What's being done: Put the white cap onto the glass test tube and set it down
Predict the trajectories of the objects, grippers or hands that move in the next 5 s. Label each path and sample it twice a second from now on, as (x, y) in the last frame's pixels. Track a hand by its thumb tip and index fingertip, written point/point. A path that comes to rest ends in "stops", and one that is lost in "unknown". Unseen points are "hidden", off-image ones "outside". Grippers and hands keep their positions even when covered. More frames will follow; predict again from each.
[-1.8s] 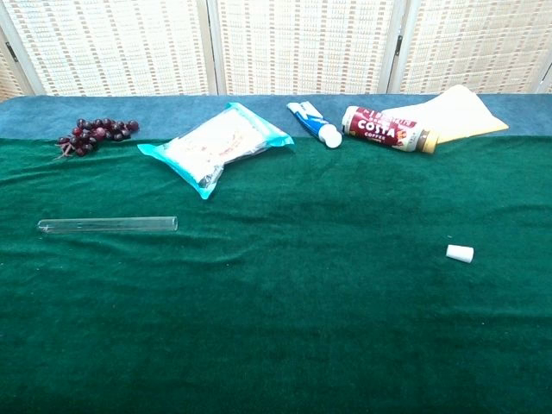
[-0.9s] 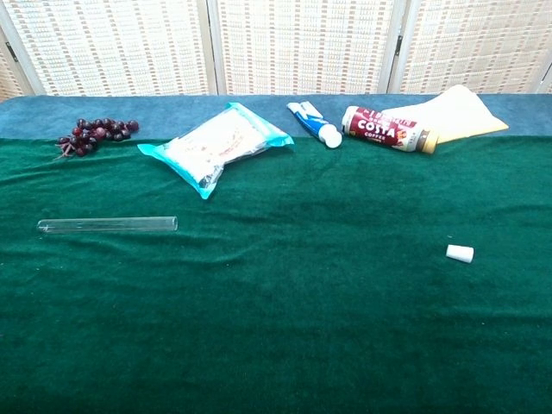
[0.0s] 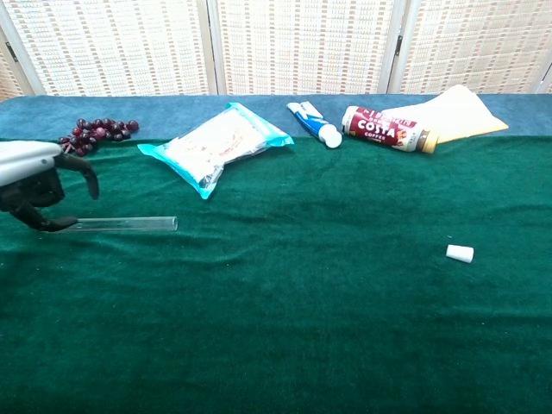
glass test tube: (108, 225) (108, 225) (107, 226) (107, 224) (107, 211) (99, 195) (95, 210) (95, 219) (92, 218) (89, 220) (88, 223)
white cap: (460, 254) (460, 254) (460, 254) (460, 254) (460, 254) (460, 254) (460, 254) (460, 254) (447, 248) (436, 241) (433, 238)
left robot hand: (77, 220)/(96, 198) (106, 229)/(119, 209) (110, 231)/(118, 216) (113, 232)/(117, 220) (108, 220)/(114, 205) (96, 204)/(104, 187) (91, 218)/(99, 201) (90, 228)/(98, 211) (87, 228)/(95, 211) (85, 230)/(92, 213) (85, 232)/(92, 216)
right robot hand: outside outside outside outside outside outside outside (506, 253)/(481, 217) (460, 248)/(437, 214) (436, 236)/(416, 205) (426, 229)/(408, 200)

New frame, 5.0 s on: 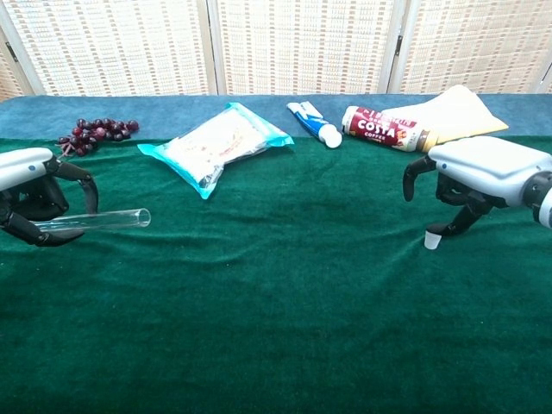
glass test tube: (88, 223) (89, 223) (88, 225) (87, 229) (86, 231) (85, 233) (89, 215) (124, 187) (147, 171) (166, 171) (171, 173)
white cap: (433, 238) (434, 238) (435, 238) (435, 238) (435, 238) (436, 239) (427, 220) (354, 119) (285, 102) (250, 99) (238, 104)
left robot hand: (85, 232)/(92, 216) (85, 233)/(93, 216) (84, 235)/(92, 218) (83, 238)/(91, 221) (82, 241)/(91, 224) (81, 242)/(89, 226) (82, 224)/(88, 208) (116, 203)/(122, 188) (143, 183)/(148, 169) (161, 183)/(165, 169) (166, 186)/(170, 172)
right robot hand: (426, 229)/(408, 200) (450, 237)/(430, 207) (458, 244)/(438, 215) (445, 245)/(430, 222) (438, 243)/(429, 226) (439, 242)/(432, 228) (431, 224)/(424, 208) (361, 122)/(354, 101) (293, 106)/(287, 83) (256, 103)/(251, 80) (244, 108)/(239, 85)

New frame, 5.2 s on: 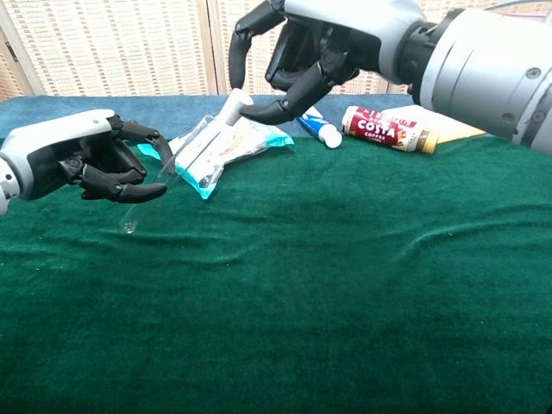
glass test tube: (172, 174) (172, 175) (174, 177) (172, 178) (168, 179) (162, 179) (150, 190) (181, 226) (194, 235) (194, 240) (194, 240)
white cap: (235, 107) (227, 110) (220, 114) (216, 120) (216, 126) (222, 141) (213, 175) (247, 232) (244, 259) (239, 273) (239, 273)
left robot hand: (166, 187)/(171, 173) (168, 188)/(172, 173) (170, 189)/(174, 175) (170, 188)/(173, 174) (167, 187)/(171, 173) (162, 185)/(166, 172) (149, 199)/(154, 185) (180, 234)/(186, 220) (161, 221)/(175, 201) (125, 198)/(146, 159) outside
right robot hand: (241, 110)/(236, 88) (232, 114)/(227, 91) (224, 117)/(220, 95) (219, 124)/(216, 102) (219, 130)/(216, 109) (239, 122)/(211, 96) (310, 71)/(279, 34) (382, 76)/(354, 41) (449, 82)/(420, 48) (511, 90)/(480, 59) outside

